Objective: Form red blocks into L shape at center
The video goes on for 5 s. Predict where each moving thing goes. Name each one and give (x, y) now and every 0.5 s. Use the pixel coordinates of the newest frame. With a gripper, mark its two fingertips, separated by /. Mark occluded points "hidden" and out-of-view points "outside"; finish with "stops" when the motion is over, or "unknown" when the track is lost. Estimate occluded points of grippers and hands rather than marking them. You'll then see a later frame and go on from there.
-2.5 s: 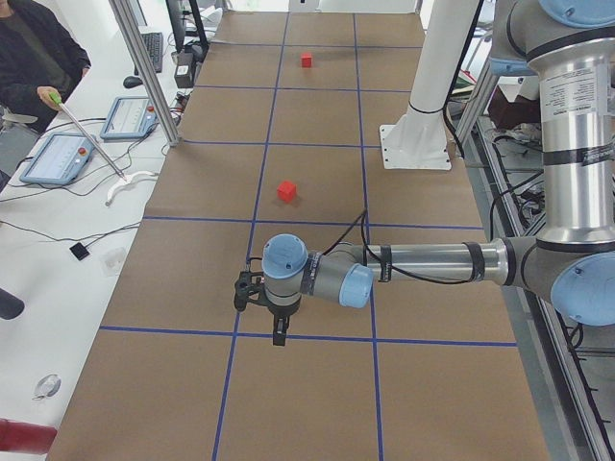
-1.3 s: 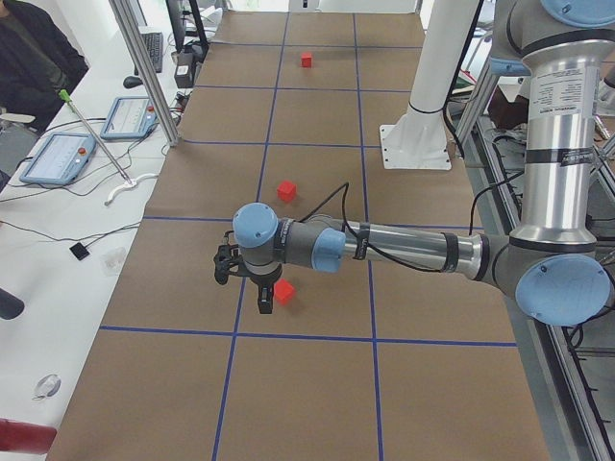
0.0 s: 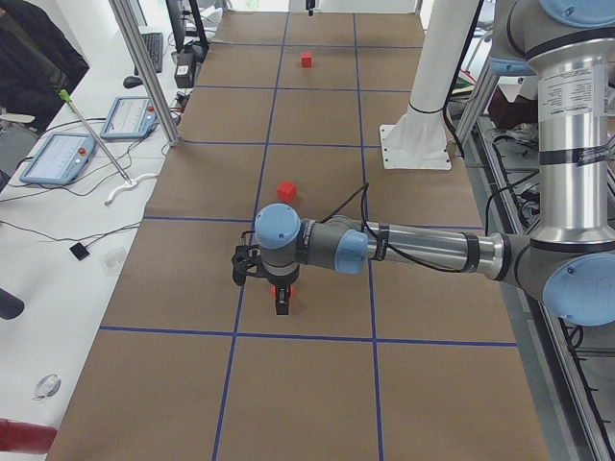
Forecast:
red cube block: (307, 60) (307, 60) (307, 60) (305, 60) (302, 61) (300, 62) (301, 87) (302, 112) (304, 128) (305, 136) (306, 141)
robot's left gripper: (284, 308)/(285, 275) (286, 308)/(287, 275) (287, 308)/(288, 275) (287, 308)/(288, 275) (286, 308)/(288, 275) (286, 307)/(288, 274) (284, 304)/(286, 272) (283, 290)/(285, 257) (282, 285)/(284, 253) stops
robot's right gripper: (311, 17)/(307, 11) (308, 30)/(305, 24) (303, 52)/(301, 44) (304, 61)/(302, 53) (306, 62)/(304, 57) (299, 64)/(298, 59) (287, 89)/(287, 84) (293, 117)/(295, 111) (302, 135)/(305, 129) (304, 142)/(307, 135) (303, 143)/(306, 136)

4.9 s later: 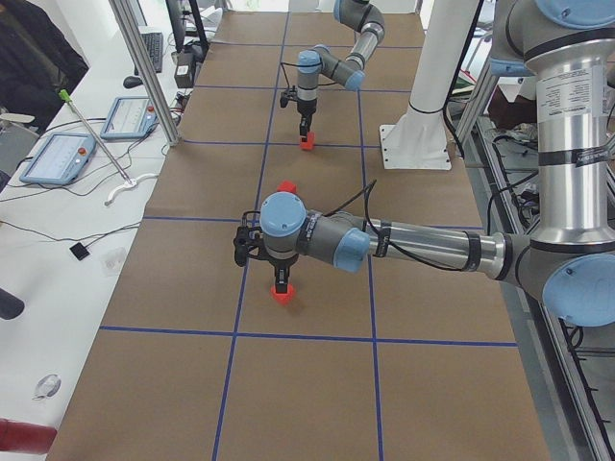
red cube block: (286, 191) (286, 191) (286, 191) (286, 191) (286, 192) (285, 192) (285, 182) (285, 168) (284, 153) (283, 138) (289, 138)
robot's left gripper: (282, 285)/(284, 252) (280, 257)/(278, 228) (283, 208)/(272, 186) (287, 188)/(272, 171) (289, 192)/(274, 177) (291, 197)/(276, 183) (292, 199)/(281, 190) (288, 181)/(280, 172) (276, 151)/(276, 141) (278, 143)/(281, 135) (287, 140)/(289, 132)
robot's right gripper: (304, 142)/(306, 136) (303, 143)/(306, 132) (299, 122)/(300, 112) (295, 100)/(296, 90) (295, 99)/(296, 89) (296, 98)/(296, 88) (296, 98)/(296, 87) (294, 95)/(294, 85) (292, 85)/(291, 74) stops

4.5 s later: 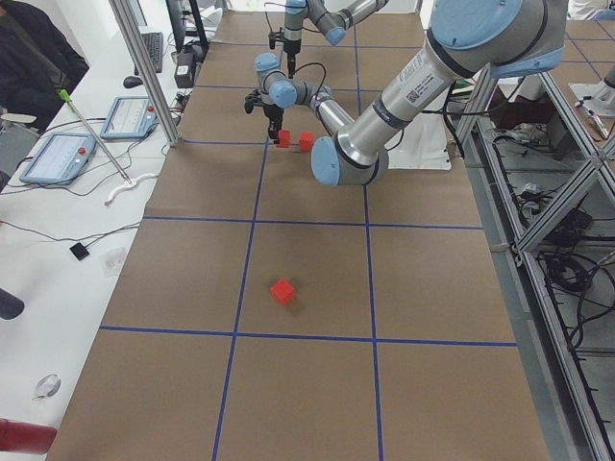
red cube block: (283, 138) (289, 138) (294, 138) stops
robot's left gripper: (277, 143)/(280, 135) (286, 140)/(289, 132) (287, 142)/(290, 134) (289, 144)/(291, 136) (292, 144)/(294, 137) (291, 144)/(293, 137) (290, 144)/(293, 137) (290, 144)/(293, 137) (289, 146)/(292, 133) (284, 134)/(288, 120) (282, 159)/(287, 142)

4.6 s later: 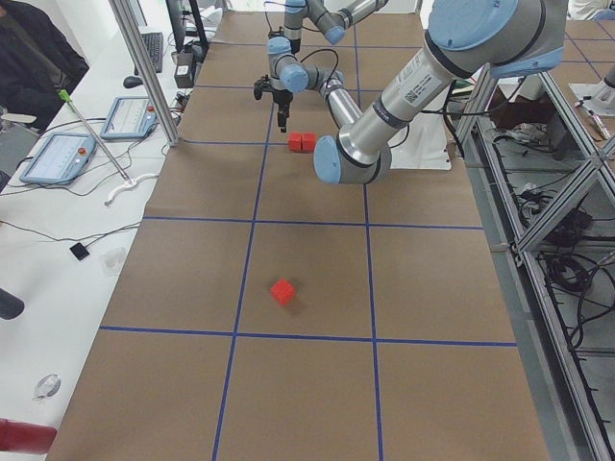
red cube block: (283, 291) (283, 291) (283, 291) (283, 291) (283, 291) (282, 290) (281, 288) (280, 285) (274, 236) (278, 205) (282, 175)
robot's left gripper: (284, 133)/(287, 119) (280, 170)/(286, 153) (258, 242)/(271, 222) (252, 282)/(271, 262) (261, 291)/(279, 270) (266, 296)/(284, 275) (270, 297)/(287, 278) (271, 289)/(280, 277) (267, 247)/(266, 235) (282, 184)/(274, 177) (292, 163)/(280, 160)

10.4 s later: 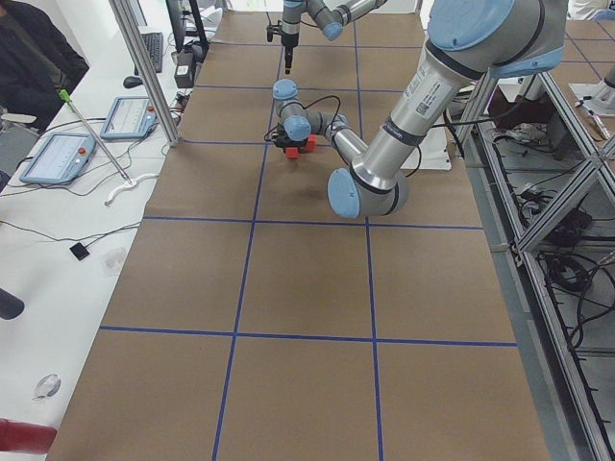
robot's left gripper: (298, 152)/(286, 151) (298, 152)/(286, 152) (298, 152)/(286, 152) (303, 150)/(282, 150) (303, 146)/(282, 145) (312, 160)/(291, 154) (317, 209)/(301, 192) (297, 262)/(291, 236) (283, 302)/(283, 271) (282, 313)/(281, 281) (285, 321)/(282, 288)
robot's right gripper: (287, 75)/(288, 64) (287, 75)/(288, 64) (287, 75)/(287, 64) (287, 75)/(287, 64) (286, 73)/(286, 63) (281, 63)/(282, 53) (275, 43)/(276, 35) (274, 28)/(275, 20) (278, 21)/(279, 13) (282, 18)/(283, 10) (283, 15)/(285, 7)

